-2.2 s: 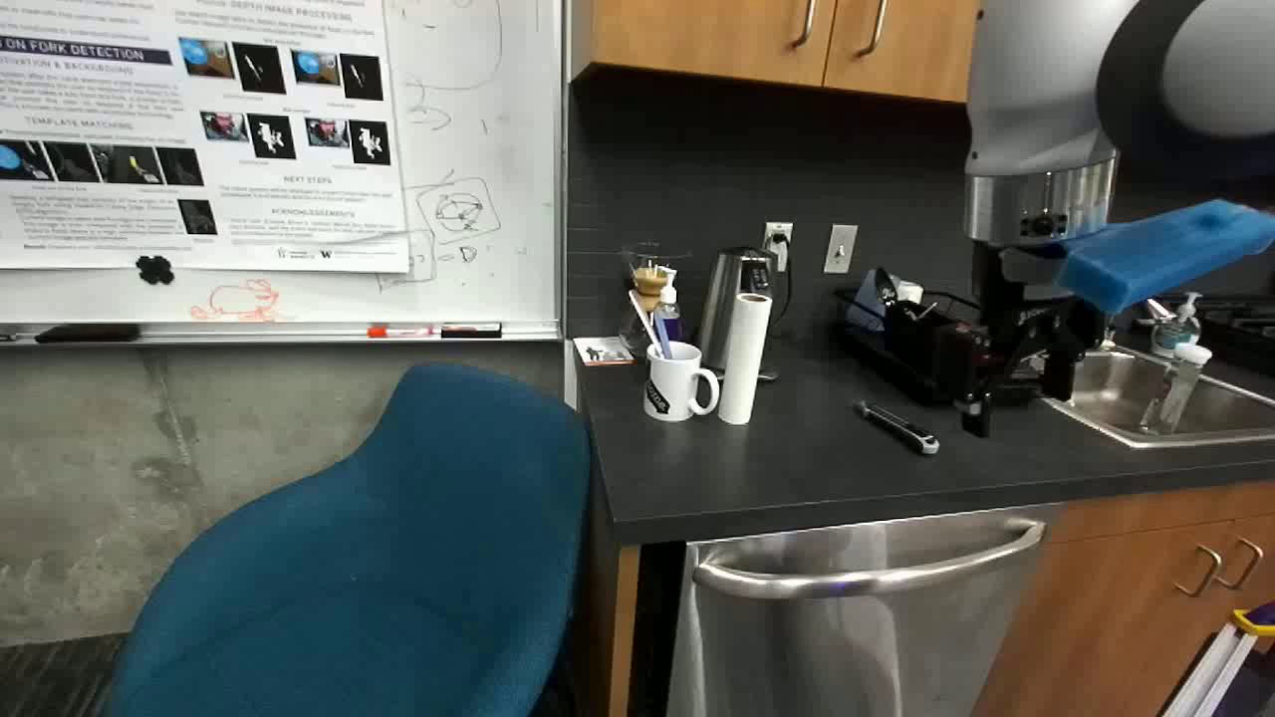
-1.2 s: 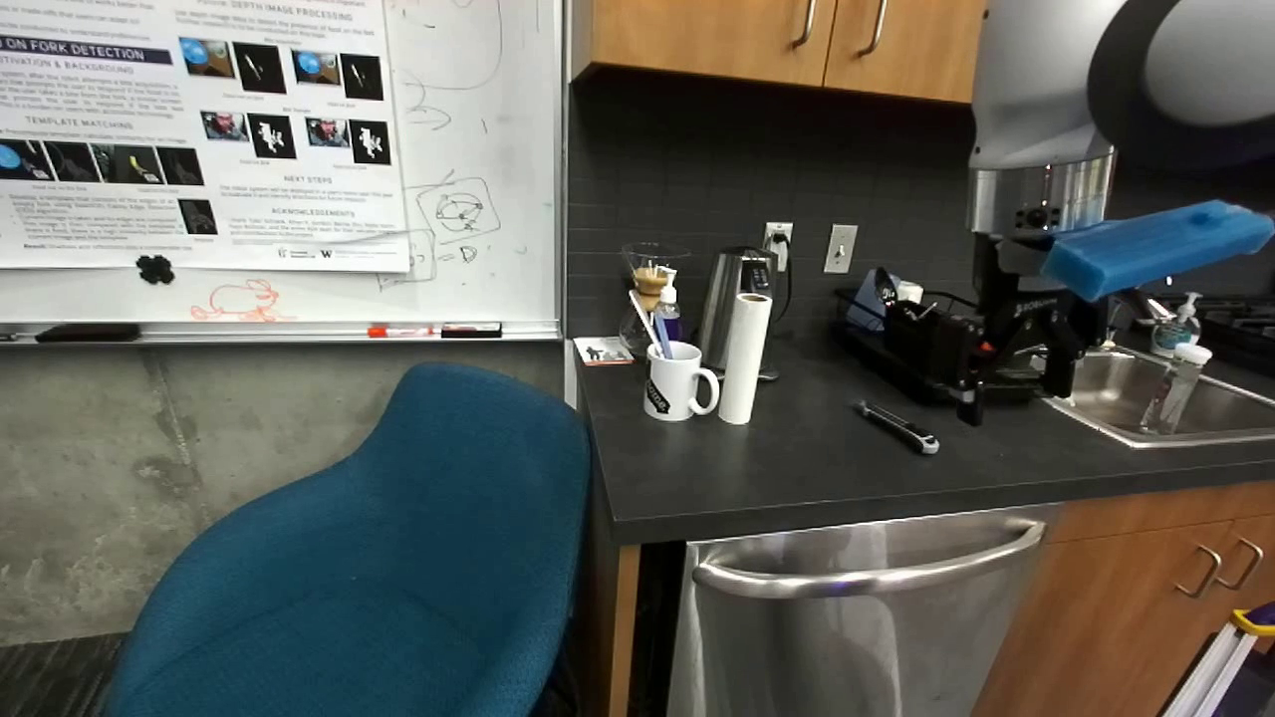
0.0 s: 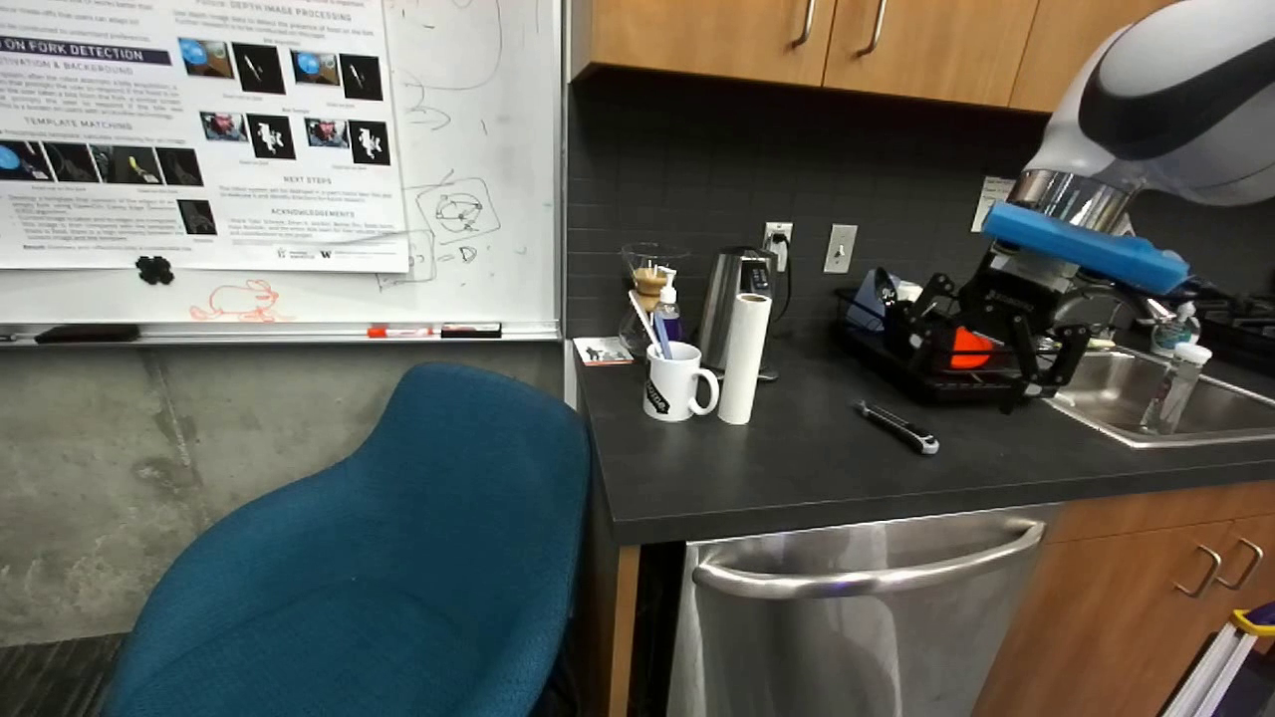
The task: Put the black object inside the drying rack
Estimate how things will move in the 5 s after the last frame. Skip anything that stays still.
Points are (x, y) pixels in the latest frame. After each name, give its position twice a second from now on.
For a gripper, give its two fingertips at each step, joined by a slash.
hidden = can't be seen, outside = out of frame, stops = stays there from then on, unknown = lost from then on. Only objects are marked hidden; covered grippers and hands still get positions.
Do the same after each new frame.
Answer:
gripper: (997, 414)/(912, 377) (1034, 394)/(949, 369) (1055, 383)/(972, 383) (1036, 364)/(974, 387) (996, 381)/(949, 408) (984, 411)/(941, 436) (981, 413)/(939, 434) (959, 421)/(920, 439) (946, 423)/(907, 440) (936, 433)/(901, 447) (920, 441)/(903, 448)

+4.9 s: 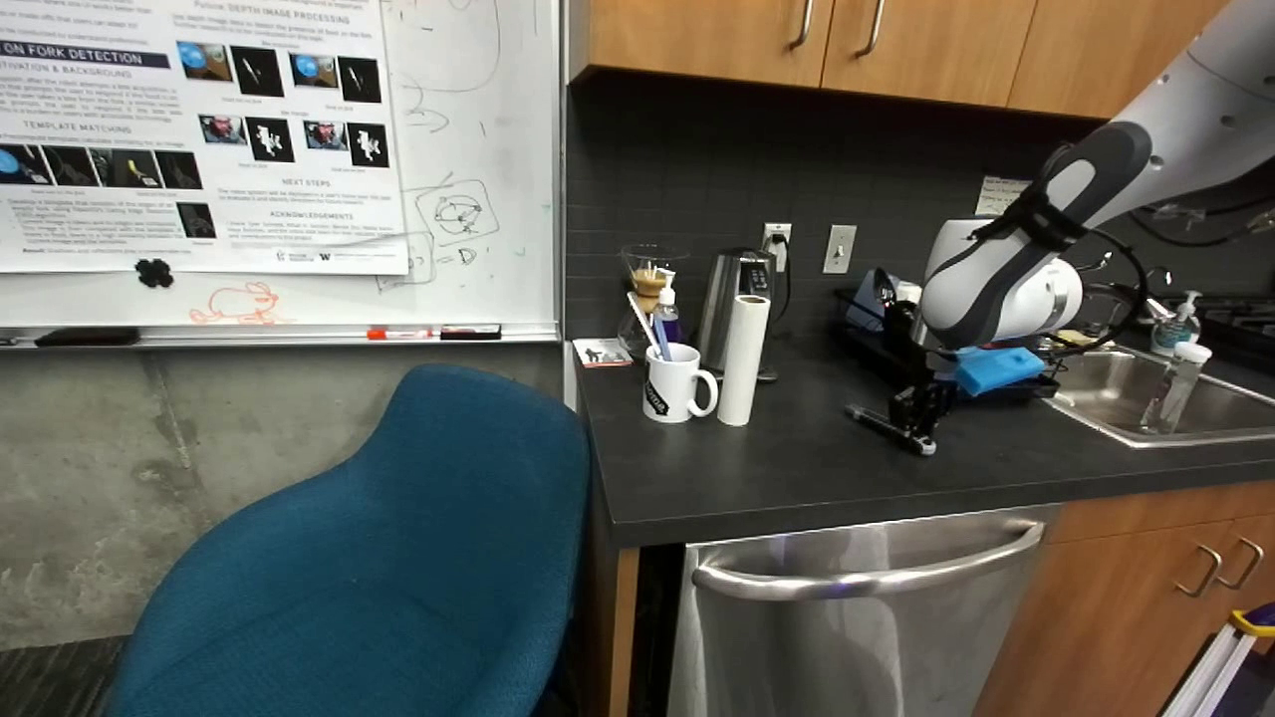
black utensil with grey end: (890, 428) (895, 425) (914, 412) (942, 376) (944, 335) (953, 313) (966, 289) (974, 269) (977, 253) stops
gripper: (921, 441)/(903, 448) (924, 441)/(907, 447) (947, 428)/(927, 432) (980, 394)/(953, 394) (965, 355)/(936, 345) (967, 333)/(938, 315) (978, 308)/(955, 286) (977, 285)/(959, 261) (978, 267)/(964, 243) stops

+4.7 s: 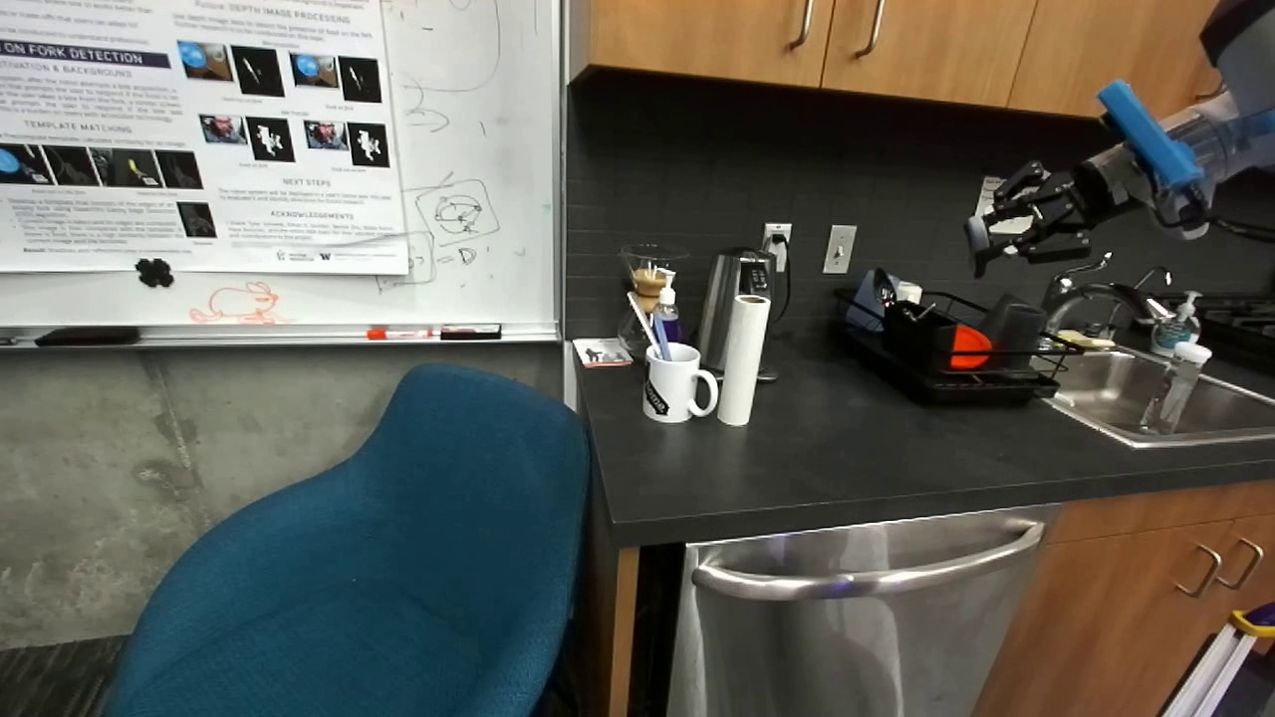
black utensil with grey end: (978, 245) (978, 245) (974, 249) (953, 231) (946, 231) (948, 245) (941, 257) (930, 266) (928, 278) stops
gripper: (975, 259)/(963, 236) (975, 259)/(963, 236) (971, 264)/(958, 241) (950, 242)/(938, 220) (939, 235)/(930, 218) (941, 246)/(933, 232) (935, 256)/(926, 244) (924, 265)/(916, 253) (922, 275)/(914, 264) (921, 285)/(913, 275) (922, 288)/(914, 278)

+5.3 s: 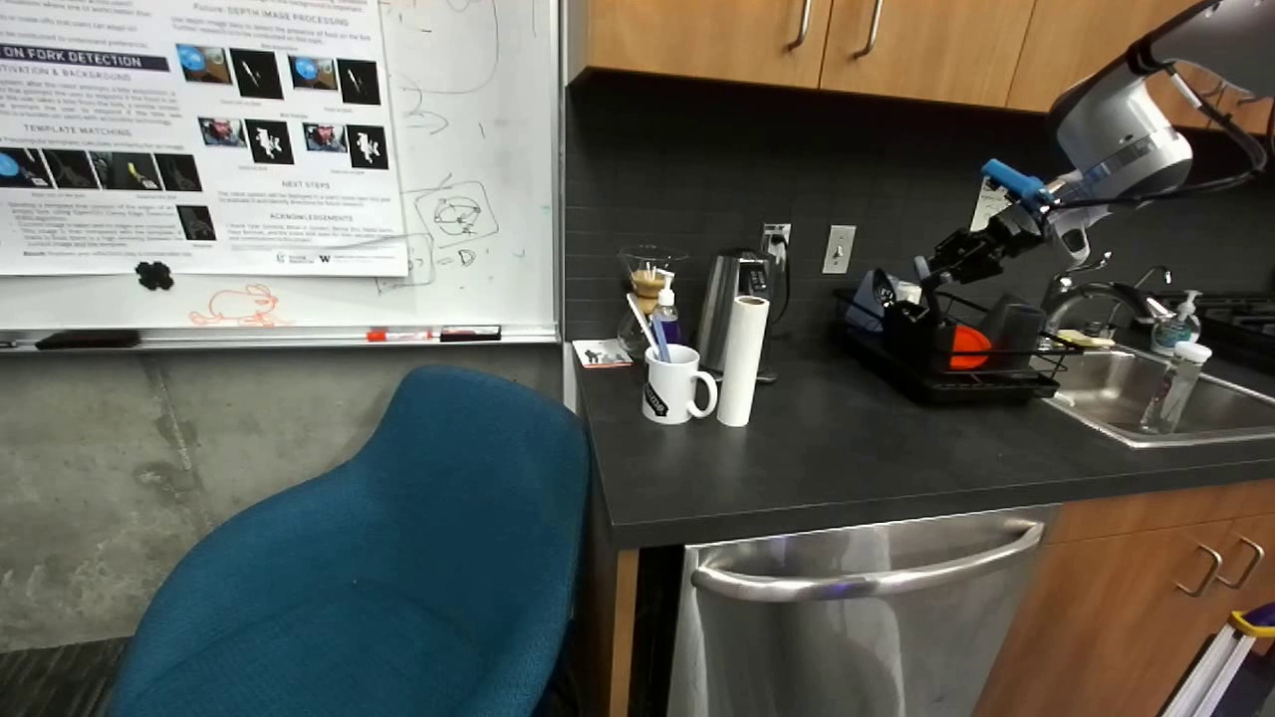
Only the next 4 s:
black utensil with grey end: (928, 289) (930, 325) stops
gripper: (923, 286)/(915, 275) (931, 278)/(924, 269) (953, 274)/(934, 254) (995, 279)/(961, 252) (1035, 310)/(987, 279) (1072, 337)/(1007, 304) (1124, 349)/(1044, 323) (1186, 342)/(1099, 327) unknown

